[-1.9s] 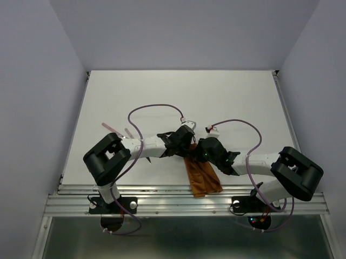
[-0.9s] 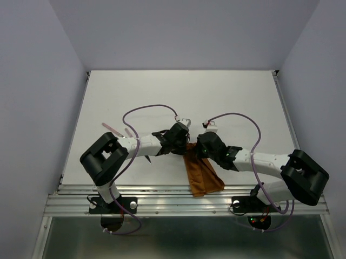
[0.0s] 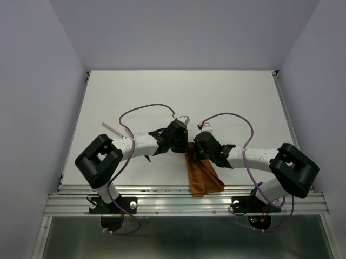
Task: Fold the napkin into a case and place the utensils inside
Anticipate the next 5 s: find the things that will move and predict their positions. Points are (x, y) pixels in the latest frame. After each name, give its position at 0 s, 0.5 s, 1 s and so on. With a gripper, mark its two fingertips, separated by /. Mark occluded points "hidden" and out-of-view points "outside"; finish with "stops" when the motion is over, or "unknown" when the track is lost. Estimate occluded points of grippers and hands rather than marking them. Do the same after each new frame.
robot's right gripper: (193, 152)/(193, 152) (189, 150)/(189, 150) (189, 148)/(189, 148) (188, 147)/(188, 147) (187, 146)/(188, 146) (186, 147)/(190, 147) (186, 144)/(190, 143) (190, 150)/(194, 149) (190, 158)/(193, 157) (193, 158)/(193, 158) (193, 156)/(193, 156)

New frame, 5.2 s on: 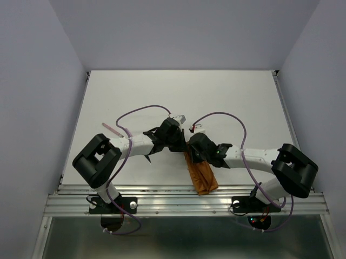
robot's right gripper: (191, 155)/(191, 155) (190, 156)/(190, 156) (187, 154)/(187, 154) (186, 155)/(186, 155) (186, 151)/(190, 151) (193, 150)/(193, 150) (194, 151)/(194, 151) (187, 150)/(187, 150) (184, 149)/(184, 149) (186, 149)/(186, 149) (191, 144)/(191, 144)

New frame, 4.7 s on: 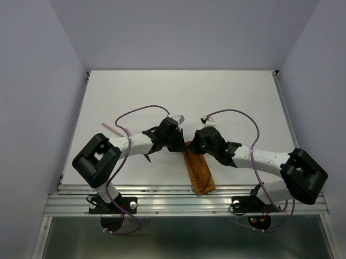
robot's right gripper: (189, 145)/(189, 145) (191, 146)/(191, 146) (188, 145)/(188, 145) (186, 145)/(186, 145) (189, 139)/(189, 139) (199, 155)/(200, 155) (194, 166)/(199, 164) (197, 166)/(198, 166) (195, 164)/(195, 164) (192, 163)/(192, 163) (191, 165)/(191, 165)

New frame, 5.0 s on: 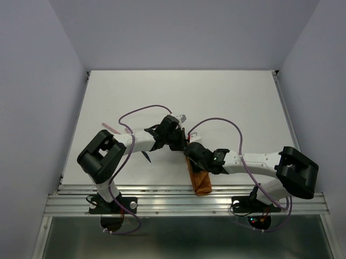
brown cloth napkin: (198, 168) (196, 167) (190, 162) (186, 160) (184, 159) (184, 159) (185, 156) (185, 153) stops
robot's left gripper: (189, 150)/(189, 150) (191, 148)/(191, 148) (185, 140)/(185, 140) (183, 138)/(183, 138) (174, 139)/(184, 137) (172, 140)/(172, 140) (168, 169)/(168, 169) (178, 169)/(178, 169) (179, 165)/(179, 165) (180, 168)/(180, 168) (184, 172)/(184, 172)
robot's right gripper: (191, 165)/(191, 165) (191, 164)/(191, 164) (185, 157)/(185, 157) (179, 155)/(181, 154) (179, 147)/(185, 146) (191, 157)/(193, 157) (195, 172)/(195, 172) (197, 161)/(197, 161) (203, 155)/(203, 155) (199, 165)/(199, 165) (199, 169)/(199, 169)

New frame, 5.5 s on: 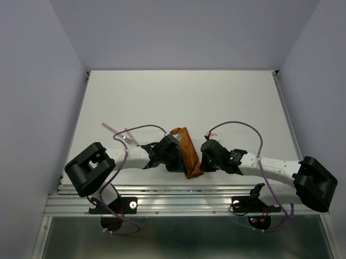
robot's left gripper: (186, 170)/(186, 170) (183, 163)/(183, 163) (179, 166)/(179, 166) (188, 164)/(188, 164) (182, 167)/(182, 167) (188, 147)/(188, 147) (188, 150)/(188, 150) (182, 134)/(182, 134) (177, 132)/(177, 132) (178, 132)/(178, 132) (179, 134)/(179, 134)
robot's right gripper: (200, 167)/(200, 167) (196, 154)/(196, 154) (194, 161)/(194, 161) (193, 165)/(193, 165) (194, 165)/(194, 165) (197, 161)/(197, 161) (201, 168)/(201, 168) (195, 147)/(195, 147) (190, 136)/(190, 136) (186, 135)/(186, 135) (182, 137)/(182, 137)

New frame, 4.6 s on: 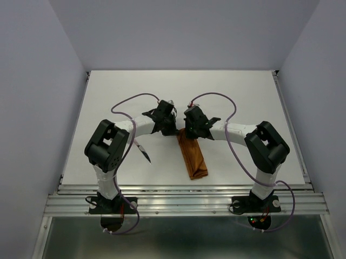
robot's right gripper: (186, 135)/(186, 135) (182, 137)/(182, 137) (185, 128)/(185, 128) (193, 131)/(193, 131) (191, 133)/(191, 133) (188, 134)/(188, 134) (185, 134)/(185, 134) (185, 134)/(185, 134) (187, 134)/(187, 134) (188, 141)/(188, 141) (187, 139)/(187, 139)

